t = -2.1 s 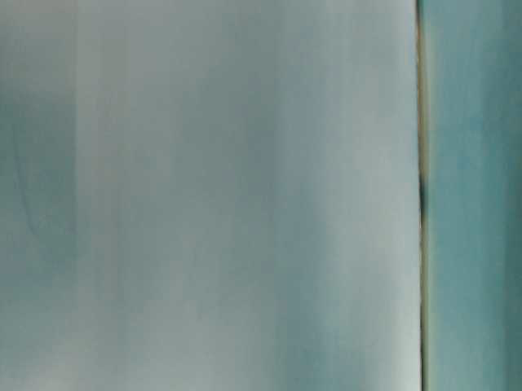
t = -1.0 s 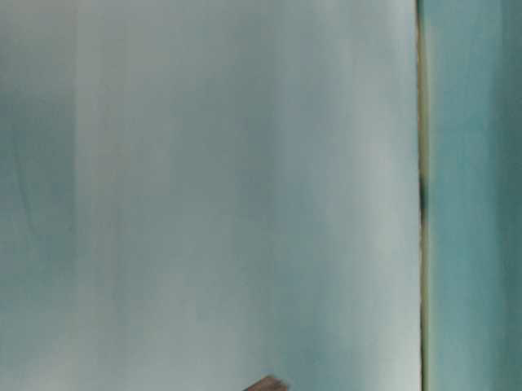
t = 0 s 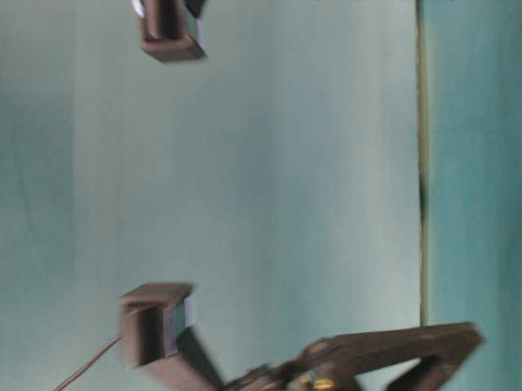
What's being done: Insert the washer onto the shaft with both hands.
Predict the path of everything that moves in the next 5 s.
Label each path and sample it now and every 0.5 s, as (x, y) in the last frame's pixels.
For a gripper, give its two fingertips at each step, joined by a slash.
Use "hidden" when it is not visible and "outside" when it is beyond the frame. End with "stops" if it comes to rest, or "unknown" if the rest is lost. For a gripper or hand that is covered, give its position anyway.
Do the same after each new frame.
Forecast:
left gripper: (477, 330)/(499, 389) (490, 327)/(510, 369) (503, 325)/(520, 348) (520, 338)/(520, 363) (520, 335)/(520, 363) stops
right gripper: outside outside (502, 31)/(520, 2) (519, 27)/(520, 0) (520, 20)/(520, 0) (520, 19)/(520, 0) (520, 22)/(520, 0) (520, 24)/(520, 1) (520, 23)/(520, 2) (520, 16)/(520, 0) (520, 16)/(520, 0)

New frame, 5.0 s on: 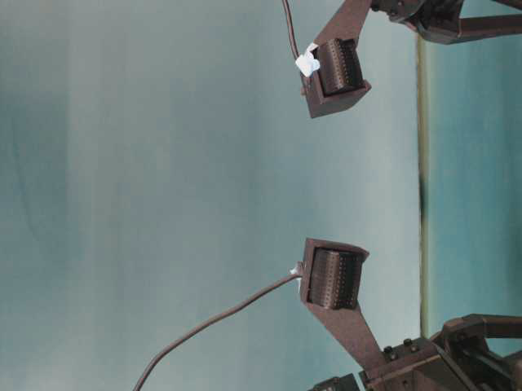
threaded metal shaft: hidden hidden hidden hidden hidden hidden (507, 48) (492, 37) (510, 30) (514, 55) (510, 68)
silver metal washer: hidden hidden hidden hidden hidden hidden hidden (496, 257) (447, 233) (425, 220) (420, 200)
left gripper: (520, 332)/(520, 360) (520, 335)/(520, 352) (520, 337)/(520, 348) (520, 339)/(520, 349) (520, 339)/(520, 348) (520, 321)/(520, 330) (517, 284)/(520, 292) (491, 251)/(503, 255) (442, 226)/(453, 227) (421, 212)/(430, 211) (417, 192)/(424, 189)
right gripper: (520, 16)/(520, 0) (520, 15)/(520, 1) (520, 13)/(520, 4) (520, 11)/(520, 6) (520, 12)/(520, 7) (519, 19)/(520, 13) (506, 27)/(518, 20) (500, 11)/(510, 8) (517, 5)/(520, 5) (520, 31)/(520, 28) (520, 43)/(520, 41)

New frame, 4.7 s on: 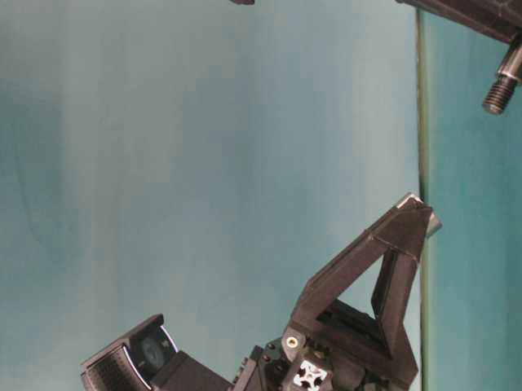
threaded metal shaft: (512, 63) (508, 72) (498, 80) (493, 90) (492, 100) (489, 104) (486, 106) (484, 109) (481, 116) (479, 124) (480, 127)
silver metal washer: (419, 215) (421, 190) (437, 170) (447, 155) (453, 148) (460, 145) (460, 137) (461, 130) (467, 130) (472, 131) (477, 131)
left gripper: (416, 207)/(423, 205) (418, 181)/(425, 177) (434, 162)/(441, 157) (445, 146)/(452, 141) (452, 139)/(459, 134) (459, 136)/(467, 130) (459, 127)/(466, 121) (459, 119)/(465, 112) (468, 120)/(477, 113) (477, 121)/(488, 115) (477, 140)/(492, 137)
right gripper: (520, 38)/(520, 37) (519, 46)/(520, 43) (511, 56)/(519, 54) (506, 67)/(518, 68) (505, 78)/(517, 81) (503, 83)/(515, 86) (502, 86)/(515, 91) (502, 90)/(515, 95) (499, 95)/(512, 100) (496, 101)/(510, 105) (495, 104)/(509, 108)

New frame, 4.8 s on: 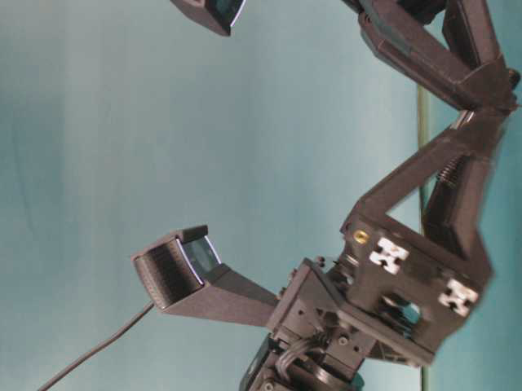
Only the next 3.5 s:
threaded metal shaft: (478, 128) (482, 126) (486, 125) (490, 124) stops
silver metal washer: (475, 132) (480, 130) (484, 127) (488, 125) (489, 125) stops
left gripper: (483, 121)/(495, 116) (468, 165)/(488, 166) (453, 208)/(480, 217) (437, 247)/(470, 262) (421, 265)/(451, 285) (404, 283)/(432, 309) (402, 290)/(430, 317) (404, 293)/(433, 320)

